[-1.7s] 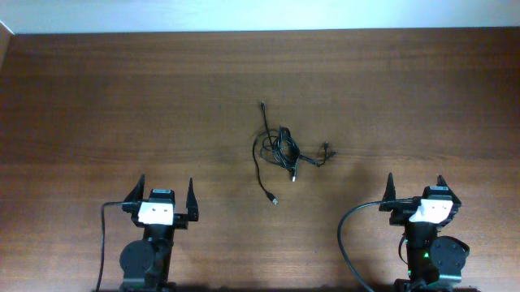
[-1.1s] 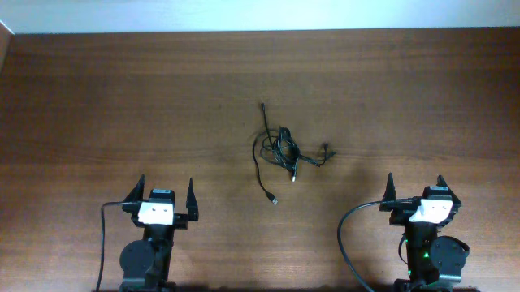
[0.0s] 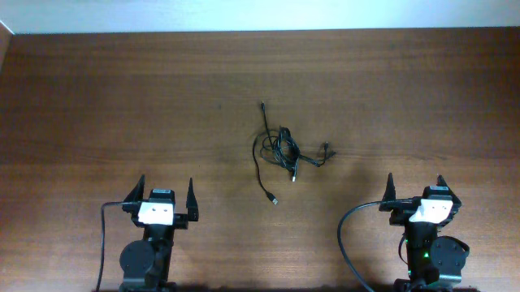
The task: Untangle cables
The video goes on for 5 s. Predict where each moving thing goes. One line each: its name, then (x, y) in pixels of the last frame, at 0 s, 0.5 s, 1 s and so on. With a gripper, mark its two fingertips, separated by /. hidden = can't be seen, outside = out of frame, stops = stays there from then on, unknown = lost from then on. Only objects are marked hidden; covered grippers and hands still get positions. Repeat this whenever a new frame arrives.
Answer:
robot's left gripper: (145, 177)/(189, 180) (145, 177)/(189, 180) (145, 177)/(189, 180) (162, 167)/(209, 187) (155, 163)/(205, 184) (190, 167)/(225, 163) (236, 172)/(236, 172) (260, 153)/(294, 152) (277, 153)/(286, 154) (273, 153)/(288, 154) (275, 143)/(297, 144)

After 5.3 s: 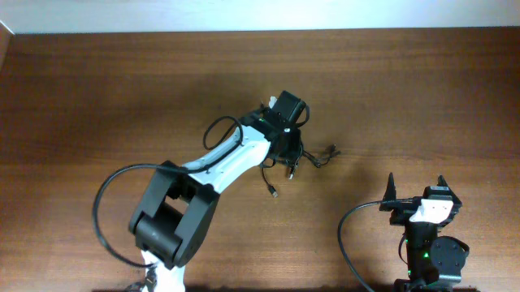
tangled black cables: (287, 150) (294, 157) (304, 158) (305, 157) (305, 157) (305, 158) (306, 162) (307, 161) (308, 160) (310, 159) (313, 155)
robot's left gripper: (279, 145)/(292, 146) (285, 152)/(285, 152) (297, 153)/(297, 153) (300, 152)/(300, 152) (298, 151)/(298, 151) (299, 152)/(299, 152) (301, 154)/(302, 154) (302, 155)/(302, 155) (302, 155)/(302, 155) (302, 155)/(303, 155) (292, 150)/(292, 150)
robot's right gripper: (392, 175)/(437, 177) (392, 175)/(437, 177) (375, 176)/(414, 173) (364, 180)/(397, 173) (357, 160)/(366, 160) (324, 154)/(334, 153) (319, 140)/(330, 137) (325, 135)/(338, 132) (318, 140)/(330, 138) (324, 136)/(332, 135) (354, 146)/(361, 145)

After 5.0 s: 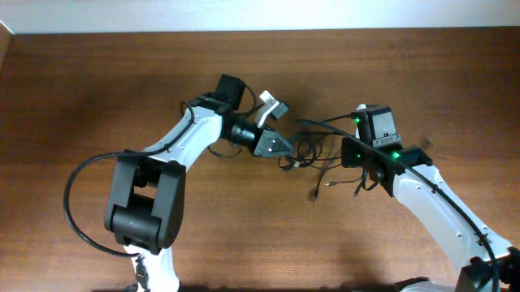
tangled black cables: (313, 155) (280, 142) (278, 144) stops
robot's left gripper: (292, 150)/(292, 150) (250, 142)/(252, 142) (237, 139)/(251, 140) (253, 130)/(256, 130) (240, 146)/(240, 146) (231, 154)/(235, 155) (212, 140)/(212, 140) (205, 135)/(205, 135) (206, 138)/(208, 137) stops
robot's right gripper: (354, 146)/(361, 145) (345, 152)/(353, 152) (335, 159)/(348, 159) (334, 159)/(349, 160) (328, 161)/(342, 161) (327, 161)/(341, 162) (306, 156)/(319, 154) (279, 137)/(296, 135) (278, 158)/(294, 157) (293, 185)/(304, 185) (249, 140)/(263, 137)

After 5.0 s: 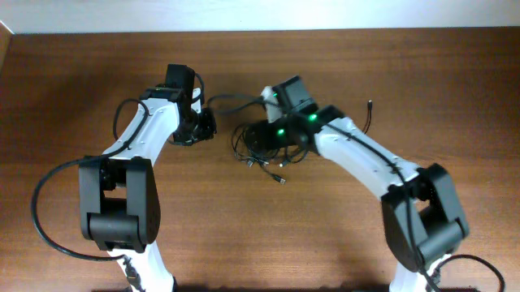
tangled black cables: (274, 144) (281, 152) (288, 160) (296, 168) (296, 168) (296, 168) (293, 166) (288, 163) (295, 175) (303, 184) (301, 185)
robot's left gripper: (205, 137)/(212, 135) (204, 137)/(212, 134) (204, 136)/(213, 134) (204, 137)/(213, 134) (204, 137)/(213, 134) (203, 137)/(213, 134) (206, 136)/(210, 135) (206, 136)/(210, 135) (206, 136)/(211, 134) (204, 136)/(212, 134) (234, 143)/(254, 143)
robot's right gripper: (249, 140)/(263, 137) (249, 149)/(254, 148) (274, 180)/(274, 180) (279, 163)/(289, 163) (269, 158)/(280, 160) (269, 160)/(281, 163) (274, 164)/(274, 164) (275, 135)/(276, 135) (310, 153)/(310, 153) (296, 164)/(322, 155) (340, 158)/(373, 160)

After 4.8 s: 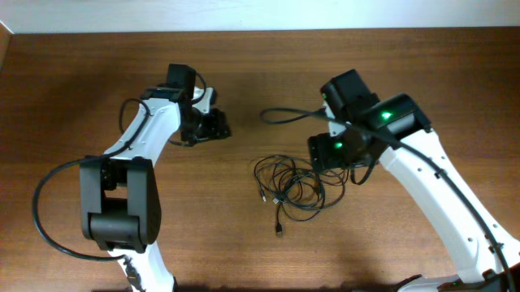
tangled black cables: (301, 185) (301, 185) (299, 184) (297, 182) (282, 173) (263, 177) (262, 183) (257, 182) stops
robot's left gripper: (213, 137)/(231, 134) (265, 167)/(285, 173) (267, 174)/(279, 178) (281, 146)/(281, 146) (242, 69)/(242, 69) (180, 62)/(180, 62) (189, 112)/(189, 112) (157, 133)/(157, 133) (154, 154)/(185, 142) (155, 136)/(190, 123) (187, 147)/(187, 147)
robot's right gripper: (314, 162)/(348, 158) (343, 156)/(371, 162) (340, 165)/(352, 170) (345, 173)/(345, 173) stops

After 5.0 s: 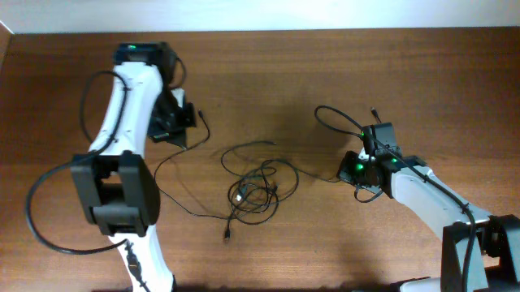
robot's left gripper: (187, 147)/(187, 147) (237, 161)/(237, 161) (248, 174)/(248, 174) (235, 204)/(245, 207) (240, 209)/(240, 209) (235, 204)/(243, 207) (232, 213)/(242, 218) (236, 210)/(246, 215) (244, 212)/(244, 213) (235, 173)/(237, 174) (195, 156)/(212, 157)

